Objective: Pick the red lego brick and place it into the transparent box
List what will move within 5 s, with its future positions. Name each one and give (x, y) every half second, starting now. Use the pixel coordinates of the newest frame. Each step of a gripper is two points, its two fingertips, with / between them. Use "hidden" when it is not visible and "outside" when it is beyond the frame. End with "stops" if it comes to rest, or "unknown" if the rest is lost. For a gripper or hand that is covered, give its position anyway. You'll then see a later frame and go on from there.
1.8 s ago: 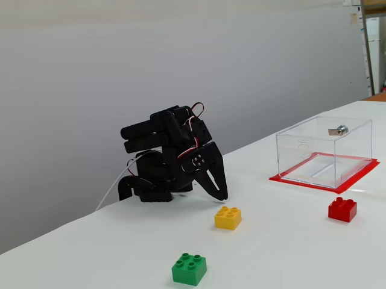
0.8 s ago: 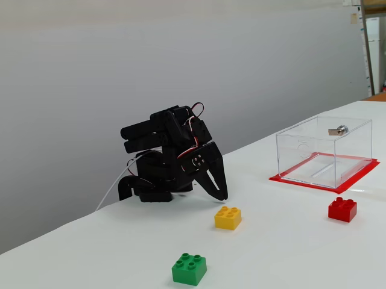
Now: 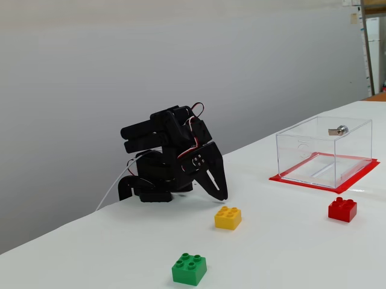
gripper: (218, 204)/(218, 204) (235, 172)/(235, 172) (264, 153)/(264, 153) (281, 164)/(281, 164) (308, 166)/(308, 166) (319, 178)/(312, 187) (330, 180)/(319, 197) (335, 192)/(328, 209) (343, 200)/(336, 218) (342, 204)/(333, 222) (336, 212)/(326, 230)

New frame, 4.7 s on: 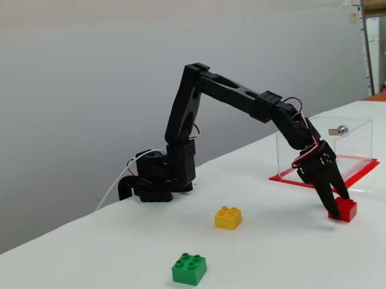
red lego brick: (343, 210) (343, 209) (344, 208) (344, 189) (328, 154) (315, 127) (327, 94) (330, 87) (327, 97) (324, 107) (323, 111)
gripper: (337, 209)/(328, 227) (336, 212)/(326, 230) (336, 213)/(332, 221) (339, 195)/(335, 203) (323, 159)/(317, 166) (314, 140)/(307, 146) (328, 109)/(324, 114) (327, 99)/(328, 103) (316, 116)/(321, 119) (311, 123)/(316, 125) (310, 123)/(316, 126)

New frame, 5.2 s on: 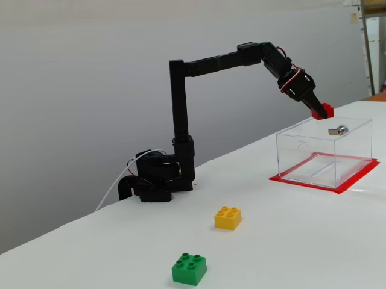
red lego brick: (323, 111) (311, 163) stops
gripper: (310, 123)/(316, 126) (310, 123)/(320, 128) (311, 123)/(314, 125) (300, 112)/(300, 112) (282, 77)/(282, 77) (244, 74)/(244, 74) (222, 85)/(222, 85) (217, 89)/(217, 89) (221, 110)/(221, 110) (246, 160)/(246, 160) (251, 184)/(251, 184)

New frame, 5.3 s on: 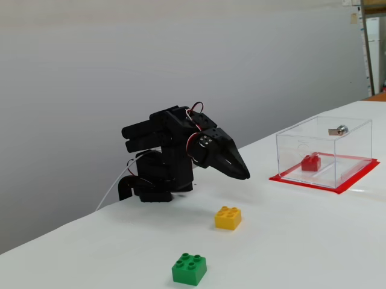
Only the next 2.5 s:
gripper: (242, 197)/(242, 197) (223, 204)/(223, 204) (217, 205)/(217, 205) stops

